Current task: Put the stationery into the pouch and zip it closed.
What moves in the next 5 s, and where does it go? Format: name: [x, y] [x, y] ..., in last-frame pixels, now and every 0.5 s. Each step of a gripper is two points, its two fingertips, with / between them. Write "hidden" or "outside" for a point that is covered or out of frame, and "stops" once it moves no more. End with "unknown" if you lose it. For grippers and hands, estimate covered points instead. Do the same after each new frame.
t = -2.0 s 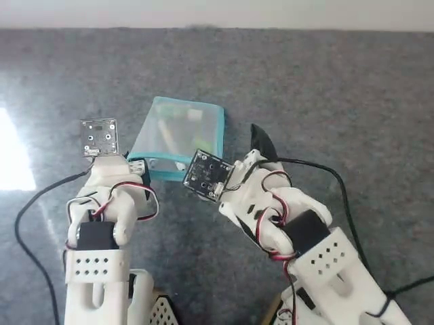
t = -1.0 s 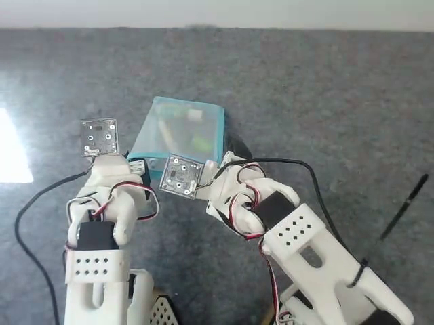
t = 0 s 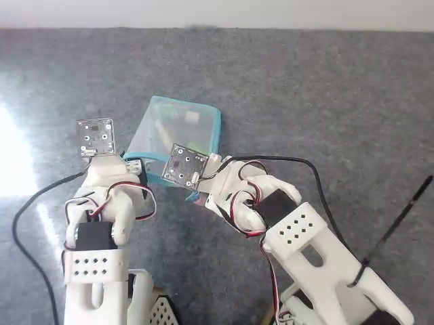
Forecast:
clear pouch with blue trim: [176, 141] [176, 139] [176, 139] [178, 132] [176, 119] [179, 133] [184, 155] [185, 160] stops
white pen: [168, 143] [169, 141] [169, 141] hidden hidden hidden [186, 169] stops
green-capped pen: [183, 136] [183, 133] [183, 135] hidden hidden hidden [188, 154] stops
left gripper: [123, 151]/[129, 155] [125, 151]/[131, 155] [125, 151]/[130, 155] [104, 144]/[137, 140] [121, 164]/[171, 166] [127, 167]/[174, 169] [127, 163]/[168, 164] [106, 166]/[145, 164] [87, 158]/[126, 154] [77, 155]/[112, 147] [75, 154]/[110, 145]
right gripper: [206, 167]/[210, 161] [206, 163]/[214, 152] [206, 163]/[210, 158] [213, 148]/[217, 143] [212, 134]/[216, 129] [213, 159]/[218, 154] [216, 194]/[221, 188] [214, 211]/[226, 195] [217, 213]/[231, 197] [206, 242]/[221, 221] [202, 245]/[217, 224]

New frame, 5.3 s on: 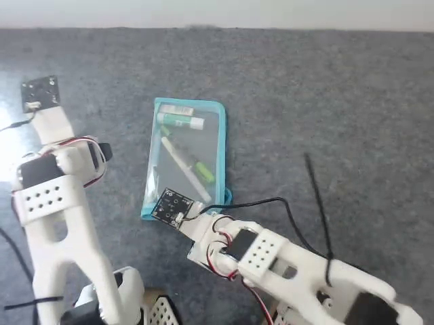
clear pouch with blue trim: [185, 160] [184, 158] [187, 156] [188, 155] [187, 155] [186, 153] [185, 141] stops
green and white glue stick: [180, 121] [180, 120] [179, 118] [178, 116] [178, 117] [178, 114] [177, 102] stops
white pen: [186, 169] [185, 168] [188, 166] [189, 164] [188, 164] [186, 161] [186, 149] stops
green-capped pen: [188, 154] [186, 152] [188, 150] [189, 148] [188, 148] [187, 145] [186, 133] stops
right gripper: [201, 242]/[216, 221] [206, 234]/[220, 214] [220, 223]/[237, 204] [220, 216]/[238, 198] [208, 226]/[224, 207] [205, 224]/[220, 205] [217, 199]/[234, 182] [217, 189]/[240, 177] [202, 209]/[229, 205] [199, 213]/[226, 214] [205, 207]/[231, 209]

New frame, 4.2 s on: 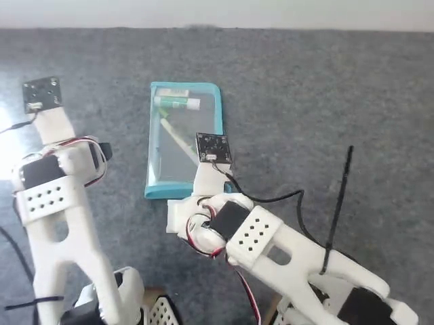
clear pouch with blue trim: [185, 141] [185, 141] [185, 141] [185, 141] [185, 141] [185, 141] [186, 140] [189, 133] [189, 117] [189, 104] [189, 112]
green and white glue stick: [177, 102] [177, 102] [177, 102] [177, 102] [177, 102] [177, 102] [177, 102] [176, 99] [178, 92] [179, 87] [179, 87]
left gripper: [75, 154]/[110, 144] [75, 154]/[110, 144] [75, 154]/[110, 144] [75, 154]/[110, 144] [75, 154]/[110, 144] [75, 154]/[110, 144] [75, 154]/[110, 144] [78, 153]/[115, 145] [95, 147]/[139, 148] [107, 142]/[158, 147] [104, 137]/[157, 136]
right gripper: [196, 217]/[224, 217] [202, 211]/[228, 212] [207, 204]/[233, 208] [208, 202]/[233, 206] [202, 203]/[227, 209] [203, 203]/[220, 208] [210, 199]/[218, 201] [222, 183]/[228, 184] [229, 145]/[235, 144] [234, 115]/[240, 113] [231, 124]/[237, 121]

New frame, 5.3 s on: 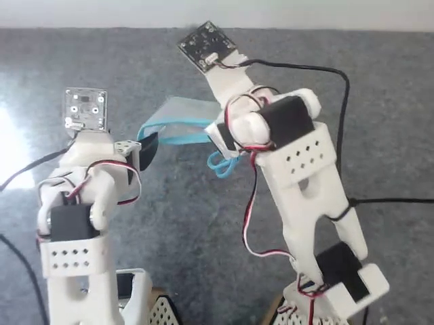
clear pouch with blue trim: [187, 123] [189, 125] [189, 127] [189, 129] [210, 132] [218, 139] [209, 134] [209, 135] [209, 135] [207, 137] [184, 123]
green and white glue stick: hidden hidden hidden hidden hidden [229, 121] [214, 113] [214, 114] [214, 114] [216, 120] hidden
left gripper: [104, 135]/[158, 132] [98, 135]/[150, 131] [115, 134]/[157, 133] [134, 136]/[161, 137] [155, 140]/[167, 143] [159, 144]/[165, 146] [153, 144]/[159, 146] [153, 144]/[159, 146] [153, 144]/[159, 146] [151, 143]/[159, 146] [97, 139]/[154, 140]
right gripper: [227, 137]/[233, 133] [228, 142]/[234, 137] [228, 144]/[234, 140] [220, 150]/[226, 146] [202, 172]/[223, 150] [197, 204]/[224, 156] [209, 233]/[219, 171] [216, 182]/[233, 131] [211, 163]/[222, 126] [214, 158]/[219, 152] [218, 146]/[222, 139]

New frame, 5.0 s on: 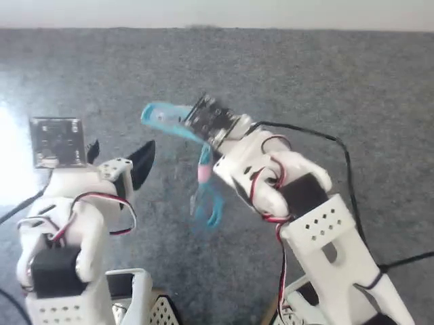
clear pouch with blue trim: [184, 123] [184, 113] [179, 121] [182, 130] [199, 135] [212, 138] [226, 142] [231, 155] [231, 169] stops
white pen: hidden hidden hidden hidden hidden [214, 138] [225, 140] [231, 157] [229, 174] stops
green-capped pen: hidden hidden hidden hidden hidden hidden hidden [234, 149] [233, 164] stops
left gripper: [97, 139]/[154, 140] [157, 155]/[206, 170] [169, 142]/[204, 158] [158, 142]/[167, 144] [127, 141]/[135, 144] [123, 142]/[131, 144] [130, 146]/[166, 151] [125, 163]/[173, 173] [113, 180]/[159, 190] [118, 176]/[168, 176] [128, 188]/[176, 188]
right gripper: [218, 146]/[222, 139] [212, 141]/[217, 135] [208, 150]/[214, 143] [208, 157]/[213, 150] [218, 167]/[224, 161] [236, 172]/[241, 166] [262, 178]/[285, 159] [279, 188]/[326, 151] [288, 197]/[332, 170] [304, 207]/[337, 194] [302, 221]/[328, 213]

